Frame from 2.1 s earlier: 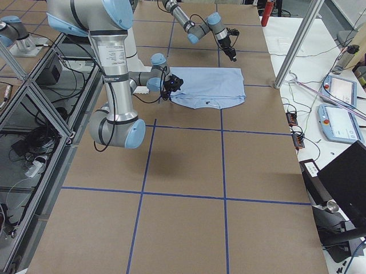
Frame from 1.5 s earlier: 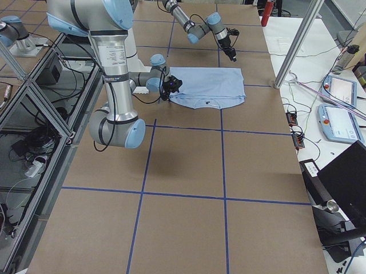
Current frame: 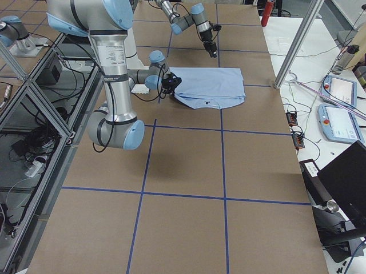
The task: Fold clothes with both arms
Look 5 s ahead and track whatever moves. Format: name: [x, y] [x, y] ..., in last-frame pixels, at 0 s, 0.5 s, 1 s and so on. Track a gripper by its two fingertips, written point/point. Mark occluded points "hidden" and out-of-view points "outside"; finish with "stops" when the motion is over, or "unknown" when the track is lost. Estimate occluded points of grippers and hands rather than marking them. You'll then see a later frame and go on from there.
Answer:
robot's left gripper: [213, 58]/[216, 58] [185, 61]/[188, 62] [172, 66]/[175, 68] [169, 68]/[172, 69] [169, 69]/[171, 70] [168, 69]/[171, 71] [167, 70]/[170, 71] [167, 70]/[169, 71] [168, 71]/[168, 71] [168, 64]/[168, 64] [165, 58]/[165, 58]
robot's right gripper: [174, 94]/[174, 95] [174, 96]/[173, 96] [174, 96]/[173, 96] [173, 96]/[173, 96] [173, 96]/[173, 96] [173, 96]/[173, 96] [173, 95]/[173, 96] [174, 95]/[173, 96] [174, 95]/[173, 96] [172, 92]/[172, 93] [168, 86]/[168, 87]

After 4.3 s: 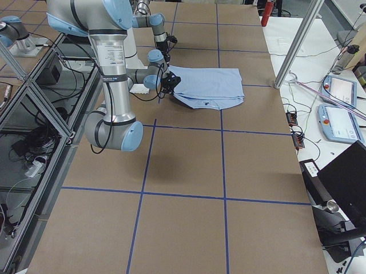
light blue shirt: [208, 87] [207, 87] [207, 87] [208, 87] [212, 88] [216, 89] stops
robot's left gripper: [168, 67]/[168, 67] [166, 60]/[166, 60] [174, 55]/[174, 55] [192, 55]/[192, 55] [208, 58]/[208, 58] [225, 62]/[225, 63] [236, 56]/[240, 59] [234, 41]/[235, 45] [233, 13]/[231, 17] outside outside
robot's right gripper: [173, 93]/[173, 94] [168, 89]/[167, 89] [175, 83]/[175, 83] [196, 80]/[196, 80] [215, 84]/[215, 84] [229, 89]/[229, 89] [250, 99]/[247, 106] [258, 111]/[256, 124] [267, 128]/[268, 144] [239, 145]/[241, 163] [222, 148]/[222, 166]

